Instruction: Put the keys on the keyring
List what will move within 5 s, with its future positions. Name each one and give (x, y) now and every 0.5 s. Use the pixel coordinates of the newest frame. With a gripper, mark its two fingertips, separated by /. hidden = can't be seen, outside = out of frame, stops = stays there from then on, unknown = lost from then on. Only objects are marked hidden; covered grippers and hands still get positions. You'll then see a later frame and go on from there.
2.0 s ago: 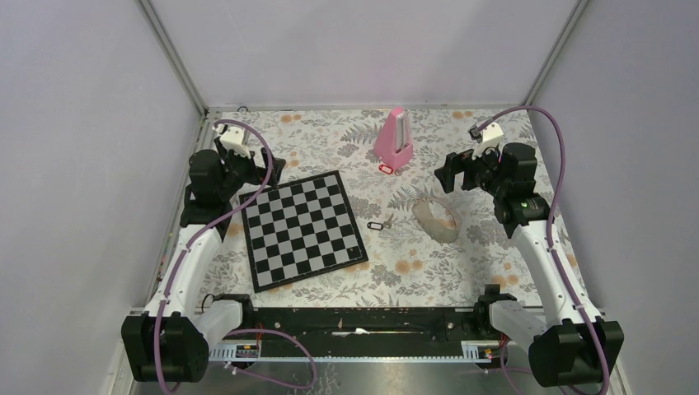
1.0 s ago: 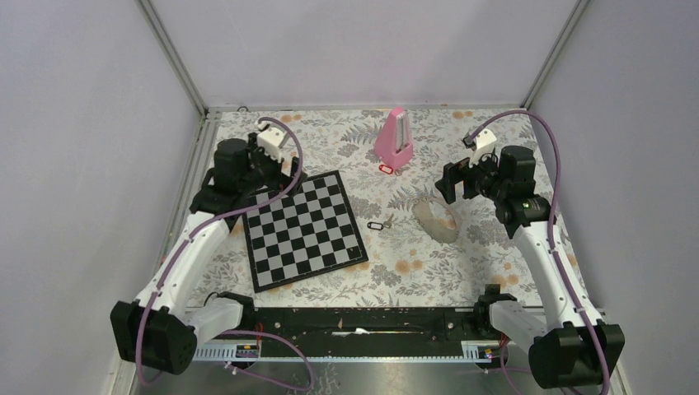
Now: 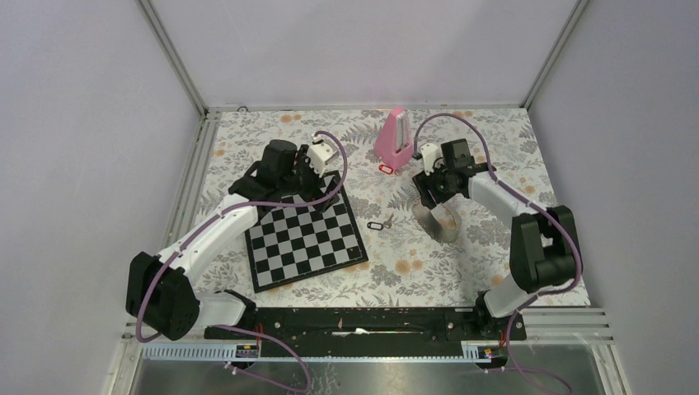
large metal keyring plate: (437, 220) (437, 220) (436, 220) (427, 206) (413, 204) (393, 208) (390, 215) (386, 213) stops
robot's left gripper: (320, 177)/(339, 198) (320, 175)/(339, 197) (320, 175)/(339, 197) (321, 173)/(340, 195) (338, 171)/(355, 189) (380, 167)/(385, 181) (388, 178)/(389, 190) (391, 187)/(391, 194) (392, 193)/(392, 193) (387, 195)/(387, 195) (385, 196)/(385, 196)
robot's right gripper: (423, 203)/(437, 194) (424, 197)/(431, 192) (426, 197)/(428, 196) (423, 189)/(423, 189) (413, 187)/(413, 187) (399, 187)/(399, 187) (392, 190)/(392, 190) (391, 192)/(391, 192) (391, 192)/(391, 192) (394, 198)/(396, 187) (390, 201)/(392, 189)

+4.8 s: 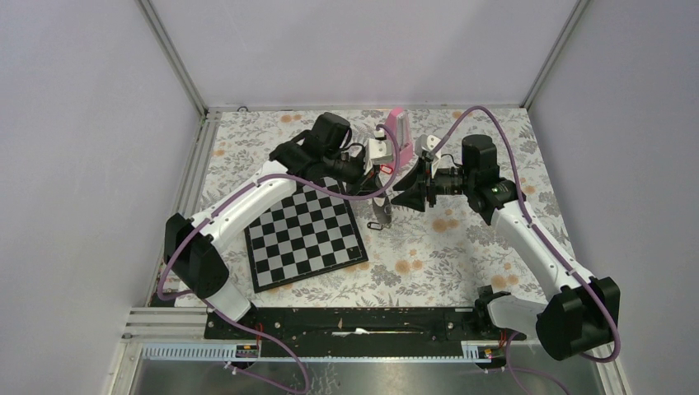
robot's left gripper: (385, 195)/(385, 195) (386, 199)/(386, 199) (383, 188)/(384, 199) (380, 172)/(381, 180) (379, 173)/(379, 183) (378, 172)/(378, 177) (380, 176)/(379, 181) (383, 182)/(383, 182) (380, 191)/(380, 191) (381, 200)/(381, 200) (384, 200)/(384, 200)
robot's right gripper: (391, 200)/(393, 188) (390, 198)/(390, 194) (387, 192)/(387, 192) (380, 179)/(380, 179) (381, 178)/(381, 178) (382, 177)/(382, 177) (383, 178)/(383, 178) (383, 179)/(383, 179) (387, 189)/(389, 176) (384, 205)/(385, 191) (383, 201)/(383, 198)

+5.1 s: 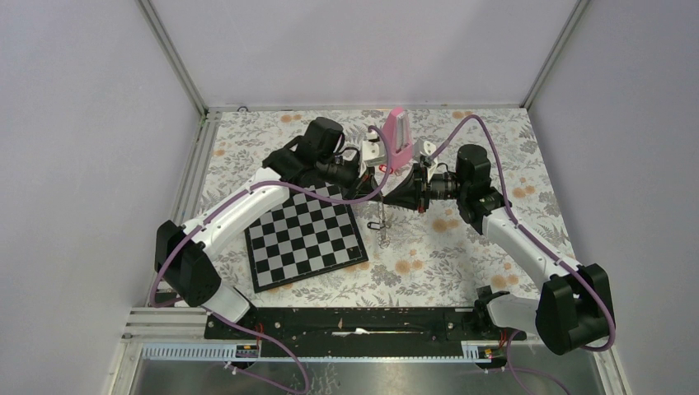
large metal keyring plate: (383, 220) (380, 219) (381, 215) (381, 213) (378, 216) (381, 212) (379, 214) (371, 222) (356, 224) (359, 226) (351, 236)
robot's left gripper: (384, 199)/(384, 199) (374, 189)/(375, 204) (380, 187)/(380, 193) (380, 190)/(380, 193) (382, 191)/(382, 192) (382, 192)/(382, 192) (376, 198)/(376, 198) (371, 201)/(371, 201) (364, 205)/(364, 205) (355, 215)/(355, 215) (350, 222)/(350, 222)
robot's right gripper: (382, 200)/(382, 200) (381, 196)/(381, 196) (381, 193)/(381, 193) (381, 192)/(381, 192) (381, 193)/(381, 193) (382, 192)/(382, 192) (385, 201)/(386, 188) (387, 205)/(390, 189) (390, 181)/(398, 170) (389, 211)/(394, 199) (385, 233)/(386, 220)

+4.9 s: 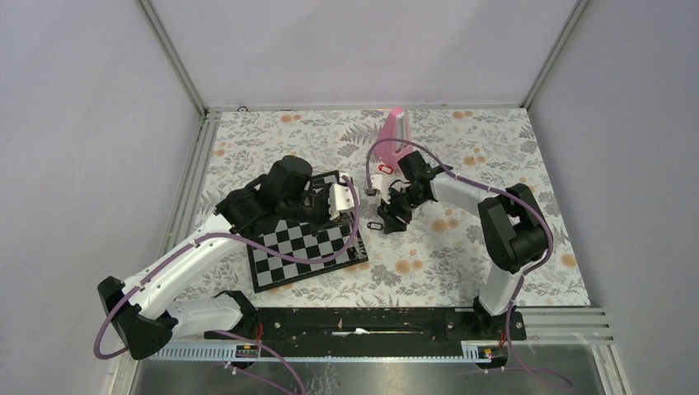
large metal keyring plate: (352, 236) (350, 237) (349, 237) (349, 237) (350, 237) (351, 238) (350, 237) (349, 237) (354, 225) (362, 208) (367, 195)
key with black tag: (379, 226) (379, 226) (380, 226) (381, 226) (381, 225) (381, 225) (381, 225) (381, 226) (386, 209) (392, 193) (389, 190)
robot's left gripper: (350, 222)/(350, 222) (349, 221)/(349, 221) (349, 222)/(349, 222) (349, 222)/(349, 222) (350, 222)/(350, 222) (350, 222)/(350, 222) (350, 222)/(350, 222) (350, 222)/(350, 222) (349, 218)/(349, 218) (365, 188)/(365, 188) (373, 175)/(373, 175)
robot's right gripper: (385, 232)/(386, 220) (381, 232)/(381, 220) (383, 229)/(383, 223) (384, 225)/(384, 223) (384, 225)/(384, 221) (385, 225)/(385, 220) (387, 226)/(387, 221) (387, 224)/(387, 223) (389, 217)/(389, 217) (394, 187)/(394, 187) (387, 184)/(387, 184)

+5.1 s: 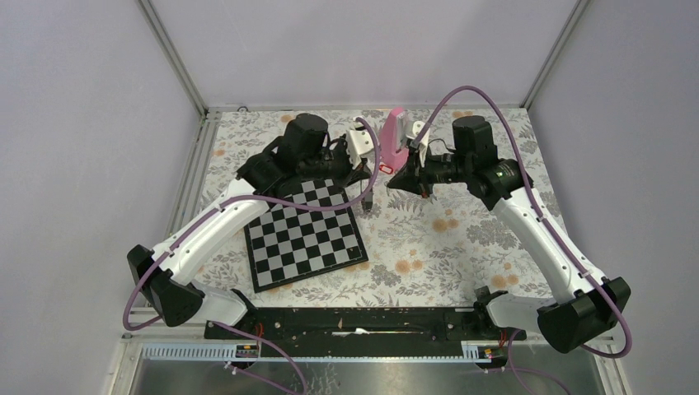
large metal keyring plate: (367, 193) (373, 206) (372, 200) (372, 201) (373, 203) (374, 205) (374, 205) (374, 207) (374, 210) (375, 210) (382, 218)
key with black tag: (389, 190) hidden hidden hidden hidden hidden hidden hidden (380, 204) (380, 204) (386, 209)
robot's left gripper: (372, 175)/(372, 175) (376, 184)/(376, 184) (373, 180)/(373, 180) (375, 182)/(375, 182) (375, 184)/(375, 184) (375, 185)/(375, 185) (376, 187)/(376, 187) (376, 189)/(376, 189) (379, 191)/(379, 191) (381, 186)/(381, 186) (384, 198)/(384, 198)

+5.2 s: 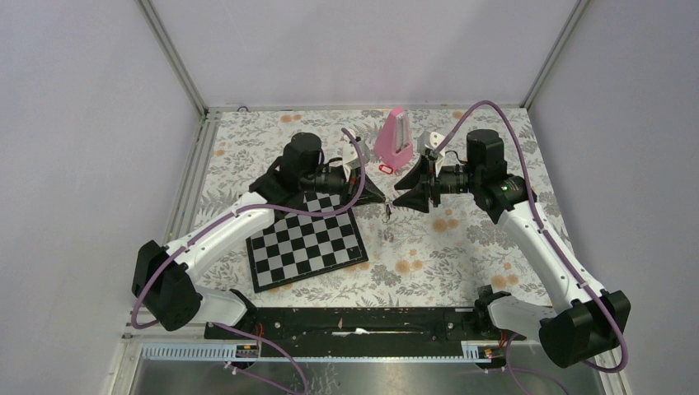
robot's right gripper: (393, 202)/(394, 187) (390, 207)/(390, 194) (387, 202)/(388, 195) (387, 201)/(387, 198) (387, 202)/(387, 201) (386, 209)/(386, 209) (388, 210)/(388, 210) (388, 210)/(388, 210) (388, 210)/(389, 206) stops

